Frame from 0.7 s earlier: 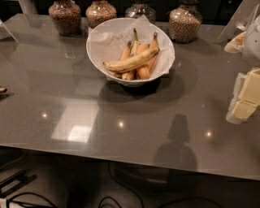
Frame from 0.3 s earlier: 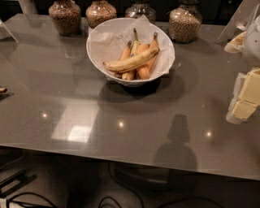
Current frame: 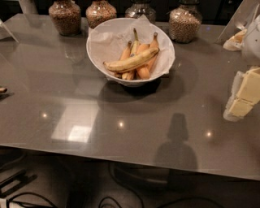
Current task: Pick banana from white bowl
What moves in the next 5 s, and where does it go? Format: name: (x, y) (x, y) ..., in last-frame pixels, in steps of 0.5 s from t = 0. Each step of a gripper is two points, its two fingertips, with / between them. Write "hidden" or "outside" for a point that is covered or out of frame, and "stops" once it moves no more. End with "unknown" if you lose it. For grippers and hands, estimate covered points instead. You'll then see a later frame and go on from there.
robot gripper: (224, 47)/(230, 119) (206, 34)/(207, 102) (180, 18)/(180, 82) (146, 5)/(151, 68) (131, 6)/(140, 65) (126, 12)/(137, 68) (122, 29)/(133, 72) (121, 45)/(130, 76) (121, 51)/(131, 80) (125, 55)/(132, 75) (128, 55)/(134, 70)

